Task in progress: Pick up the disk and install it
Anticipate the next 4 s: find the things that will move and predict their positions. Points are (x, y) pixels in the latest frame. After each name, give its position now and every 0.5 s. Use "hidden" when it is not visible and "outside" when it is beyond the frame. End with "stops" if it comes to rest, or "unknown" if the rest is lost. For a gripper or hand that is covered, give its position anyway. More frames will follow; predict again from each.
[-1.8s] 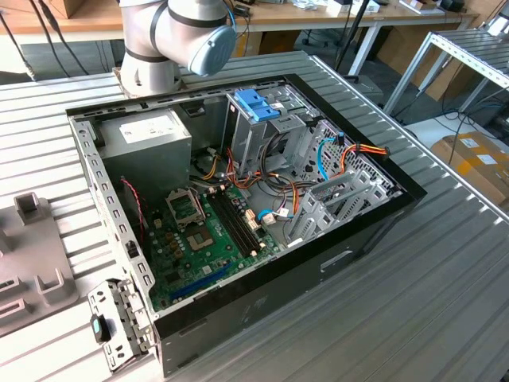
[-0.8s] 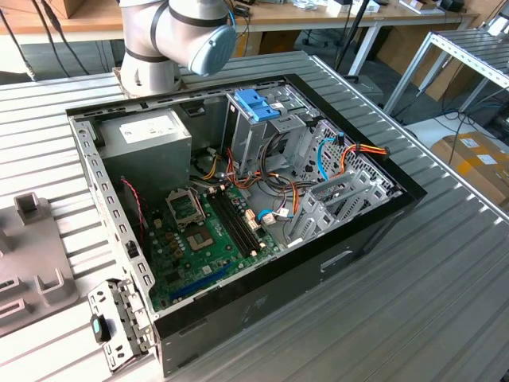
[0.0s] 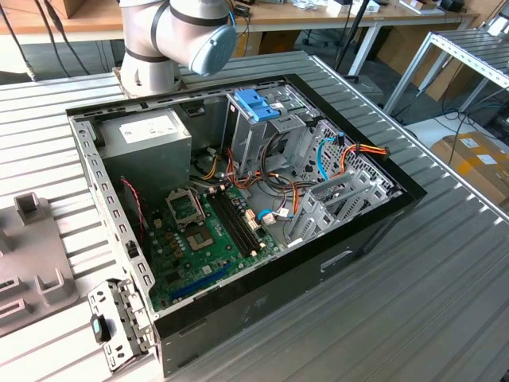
hard disk in blue caddy: hidden hidden hidden hidden hidden (1, 86) (2, 80) (4, 72) (6, 64)

